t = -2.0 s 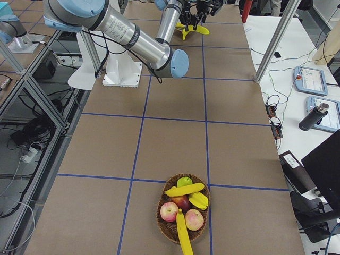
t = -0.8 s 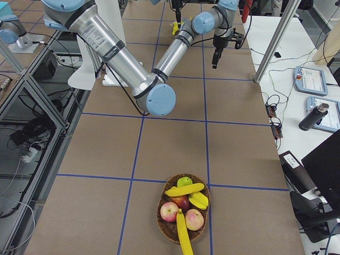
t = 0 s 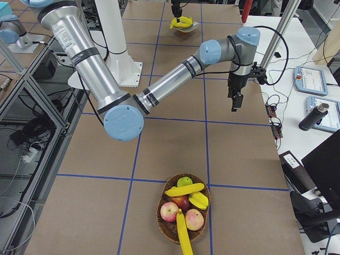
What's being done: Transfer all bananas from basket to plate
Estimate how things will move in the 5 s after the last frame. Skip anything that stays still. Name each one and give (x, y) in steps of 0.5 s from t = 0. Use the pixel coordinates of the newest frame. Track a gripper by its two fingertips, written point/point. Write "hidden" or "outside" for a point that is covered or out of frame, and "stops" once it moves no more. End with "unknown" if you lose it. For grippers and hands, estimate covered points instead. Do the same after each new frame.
robot's right gripper: (230, 98)/(234, 111) (229, 120)/(237, 134) (228, 129)/(238, 145) stops

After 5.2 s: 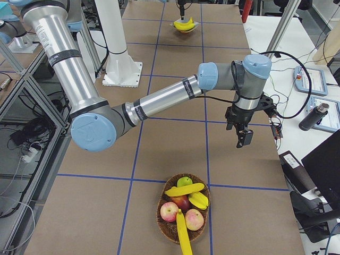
robot's left gripper: (182, 17)/(183, 21) (183, 15)/(184, 19) (186, 13)/(186, 16) (189, 10)/(188, 13) (190, 9)/(190, 13) (191, 9)/(190, 12) (191, 9)/(190, 12) (192, 7)/(191, 10) (192, 6)/(191, 9) stops
robot's right gripper: (229, 131)/(239, 147) (229, 131)/(238, 147) (227, 133)/(236, 150) (217, 149)/(225, 166) (204, 175)/(206, 197) (202, 208)/(194, 231) (194, 233)/(179, 252) (189, 244)/outside (190, 250)/outside (196, 247)/outside (193, 249)/outside

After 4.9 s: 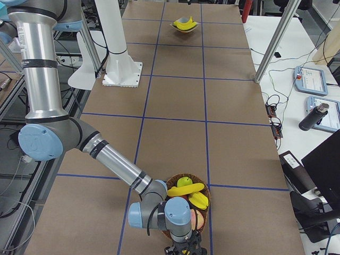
long yellow banana: (183, 234) (186, 234) (192, 228) (206, 210) (220, 193) (228, 162) (230, 118) (224, 88) (217, 66) (210, 55) (205, 44)
robot's left gripper: (191, 4)/(190, 7) (191, 3)/(190, 6) (191, 3)/(189, 6) (190, 3)/(189, 6) (192, 3)/(190, 6) (196, 3)/(193, 5) (199, 5)/(196, 6) (202, 9)/(201, 10) (204, 13)/(203, 14) (202, 19)/(202, 19) (197, 23)/(197, 23)
robot's right gripper: (193, 248)/outside (190, 250)/outside (197, 245)/(189, 250) (209, 238)/(202, 245) (235, 212)/(228, 220) (253, 163)/(249, 172) (248, 119)/(246, 126) (238, 87)/(237, 93) (231, 68)/(229, 73) (223, 55)/(221, 60) (218, 45)/(216, 51)

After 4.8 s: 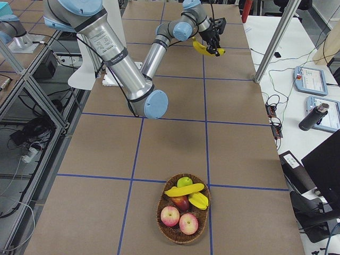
long yellow banana: (207, 49) (203, 38) (200, 34) (197, 31) (194, 29) (193, 28) (192, 27) (193, 27) (193, 26) (192, 24) (193, 21)
robot's left gripper: (199, 21)/(200, 21) (195, 24)/(195, 23) (192, 25)/(194, 24) (190, 26)/(192, 24) (188, 28)/(189, 26) (186, 30)/(187, 28) (186, 31)/(187, 30) (187, 31)/(187, 30) (187, 31)/(187, 30) (186, 29)/(187, 29) (187, 24)/(189, 24)
robot's right gripper: (220, 51)/(219, 56) (216, 39)/(214, 45) (211, 34)/(210, 40) (209, 31)/(208, 37) (207, 28)/(206, 35) (206, 26)/(205, 33) (206, 25)/(205, 32) (205, 19)/(203, 33) (209, 26)/(206, 40) (221, 49)/(219, 62) (233, 74)/(233, 87)

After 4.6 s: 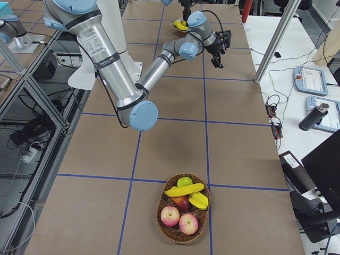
long yellow banana: (192, 23) (193, 21) (194, 18) (193, 18) (190, 20) (187, 22) (186, 24) stops
robot's left gripper: (187, 28)/(188, 28) (187, 23)/(189, 23) (186, 21)/(189, 22) (185, 21)/(188, 22) (184, 24)/(188, 25) (182, 26)/(185, 27) (180, 27)/(183, 28) (179, 25)/(185, 27) (179, 22)/(185, 25) (184, 17)/(190, 18) (187, 12)/(192, 13)
robot's right gripper: (224, 55)/(222, 68) (235, 79)/(236, 92) (241, 107)/(247, 121) (236, 136)/(247, 152) (231, 154)/(243, 173) (228, 160)/(240, 180) (226, 163)/(238, 182) (225, 164)/(236, 184) (223, 167)/(234, 187) (210, 180)/(218, 201) (196, 189)/(199, 211)

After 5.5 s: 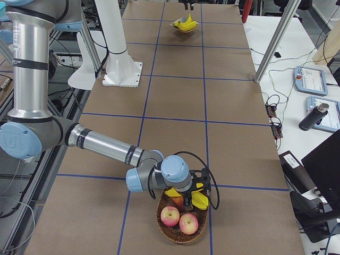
straight yellow banana: (184, 190) (184, 190) (184, 190) (187, 188) (190, 184) (196, 177) (212, 159) (225, 136) (227, 106) (220, 87) (213, 68)
robot's left gripper: (187, 12)/(192, 12) (187, 11)/(192, 12) (187, 11)/(192, 12) (187, 11)/(192, 11) (187, 11)/(192, 12) (187, 11)/(192, 12) (189, 11)/(193, 11) (192, 14)/(195, 12) (197, 25)/(198, 22) (194, 27)/(197, 27) (193, 29)/(198, 30)
robot's right gripper: (188, 184)/(191, 204) (179, 182)/(182, 201) (177, 183)/(180, 200) (177, 186)/(179, 197) (180, 184)/(182, 193) (187, 178)/(189, 186) (203, 163)/(206, 172) (219, 137)/(224, 144) (220, 107)/(225, 113) (214, 92)/(219, 97) (208, 71)/(212, 74)

